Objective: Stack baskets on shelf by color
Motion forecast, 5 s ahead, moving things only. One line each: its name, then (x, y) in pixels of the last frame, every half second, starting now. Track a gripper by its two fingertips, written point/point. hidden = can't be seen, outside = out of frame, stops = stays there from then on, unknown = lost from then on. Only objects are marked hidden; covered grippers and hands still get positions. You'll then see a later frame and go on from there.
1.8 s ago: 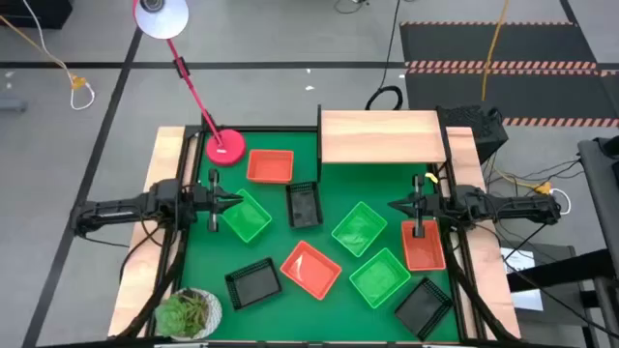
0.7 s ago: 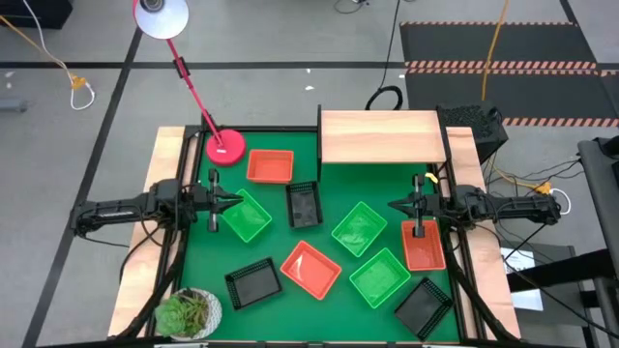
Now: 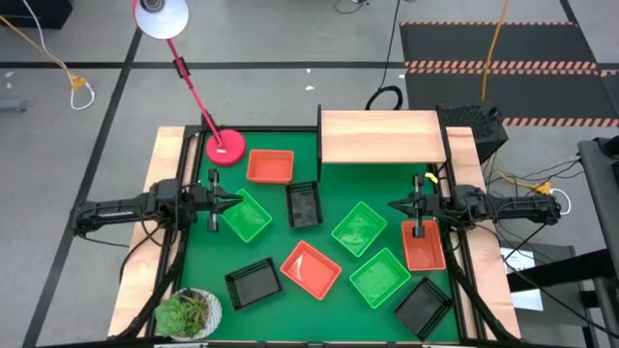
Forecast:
robot's left gripper: (244, 199)/(244, 201) (244, 199)/(244, 201) (244, 199)/(244, 201) (244, 199)/(244, 201) (244, 199)/(244, 201) (244, 199)/(244, 201) (242, 196)/(241, 198) (231, 184)/(231, 184) (224, 166)/(224, 167) (248, 174)/(247, 175) (258, 177)/(258, 178)
robot's right gripper: (387, 206)/(387, 206) (387, 206)/(387, 206) (387, 206)/(387, 206) (387, 206)/(387, 206) (387, 206)/(387, 206) (387, 206)/(387, 206) (387, 206)/(387, 206) (387, 206)/(387, 206) (388, 205)/(388, 205) (393, 195)/(393, 195) (382, 181)/(382, 181)

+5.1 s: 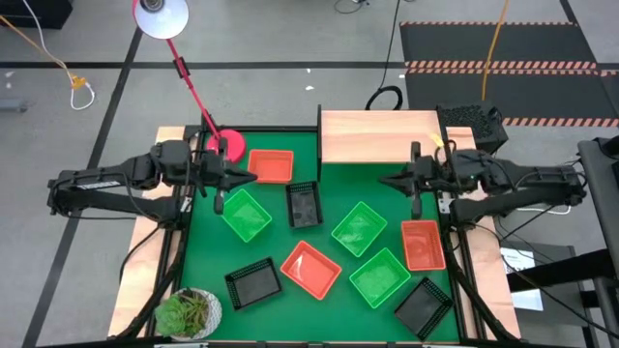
green plastic basket: (245, 216) (245, 216) (245, 216) (245, 216) (246, 215) (257, 204) (290, 162) (324, 131) (340, 107) (344, 99) (341, 113)
robot's left gripper: (259, 177)/(259, 178) (266, 191)/(265, 195) (264, 214)/(265, 224) (259, 224)/(263, 239) (259, 228)/(261, 235) (253, 225)/(253, 226) (289, 183)/(289, 183) (319, 153)/(319, 153) (338, 129)/(338, 130) (344, 120)/(344, 120) (342, 132)/(342, 132)
robot's right gripper: (379, 179)/(379, 179) (363, 188)/(363, 188) (359, 190)/(359, 190) (360, 191)/(360, 191) (360, 191)/(360, 191) (360, 191)/(360, 191) (362, 195)/(362, 195) (368, 195)/(368, 195) stops

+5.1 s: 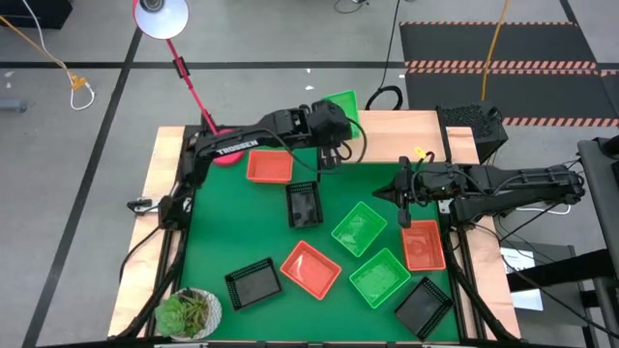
robot's left gripper: (341, 134)/(341, 135) (337, 141)/(337, 142) (338, 145)/(338, 146) (337, 144)/(338, 151) (337, 142)/(338, 152) (328, 184)/(328, 190) (307, 197)/(308, 204) (296, 215)/(296, 221) (295, 220)/(295, 226) stops
robot's right gripper: (372, 194)/(372, 194) (372, 194)/(372, 194) (372, 194)/(372, 194) (372, 194)/(372, 194) (371, 194)/(371, 194) (369, 216)/(369, 216) (383, 239)/(383, 239) (401, 267)/(401, 267) (417, 272)/(417, 264) (419, 276)/(418, 266) (422, 270)/(422, 265)

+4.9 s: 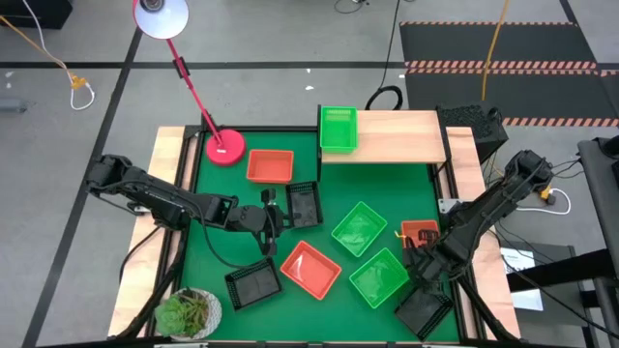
red plastic basket: (423, 245) (427, 244) (406, 214) (380, 177) (378, 150) (381, 133) stops
robot's left gripper: (295, 220)/(295, 226) (295, 220)/(295, 226) (295, 220)/(295, 226) (295, 220)/(295, 226) (294, 222)/(294, 228) (294, 225)/(294, 231) (294, 226)/(294, 232) (295, 228)/(294, 234) (294, 228)/(294, 234) (294, 229)/(294, 235) (289, 249)/(288, 255)
robot's right gripper: (422, 272)/(421, 265) (423, 265)/(424, 264) (408, 233)/(408, 233) (378, 192)/(378, 192) (377, 171)/(377, 171) (382, 153)/(382, 153) (383, 146)/(383, 145) (379, 149)/(379, 148) (379, 147)/(379, 145) (377, 150)/(378, 143) (374, 179)/(376, 170)

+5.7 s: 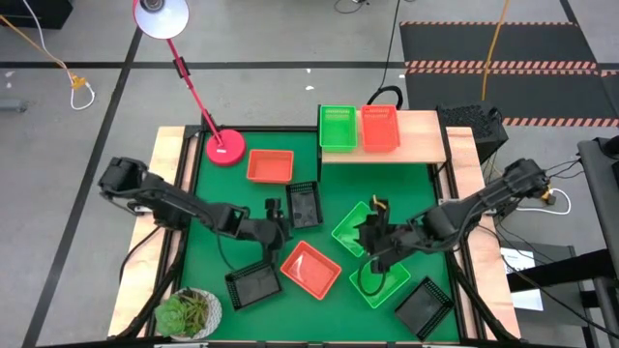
black plastic basket: (304, 205) (308, 208) (312, 210) (314, 210) (315, 207) (314, 211) (337, 205) (365, 197) (401, 157) (425, 133) (426, 126)
robot's left gripper: (294, 222)/(293, 237) (299, 220)/(298, 228) (301, 228)/(301, 229) (301, 230)/(301, 230) (303, 226)/(302, 227) (307, 229)/(307, 233) (304, 237)/(302, 250) (299, 235)/(297, 249) (302, 231)/(300, 244) (306, 232)/(304, 246) (312, 236)/(310, 249)
robot's right gripper: (353, 238)/(353, 227) (350, 237)/(350, 226) (331, 230)/(332, 219) (321, 229)/(322, 220) (319, 232)/(319, 223) (318, 231)/(318, 230) (339, 239)/(339, 238) (377, 217)/(377, 216) (411, 184)/(411, 183) (431, 156)/(431, 156) (433, 153)/(433, 153)

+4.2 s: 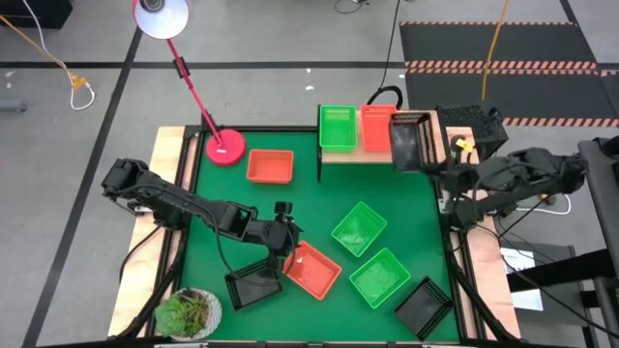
black plastic basket: (413, 142) (433, 127) (422, 126) (416, 121) (415, 121) (421, 127) stops
robot's left gripper: (303, 232)/(301, 245) (308, 233)/(306, 246) (314, 236)/(311, 250) (316, 236)/(313, 250) (314, 237)/(311, 251) (310, 243)/(307, 256) (309, 247)/(305, 260) stops
robot's right gripper: (419, 170)/(419, 169) (437, 156)/(437, 155) (423, 154)/(423, 154) (405, 151)/(405, 150) (416, 139)/(417, 139) (428, 145)/(428, 144) (426, 145)/(426, 144) (430, 146)/(430, 143) stops

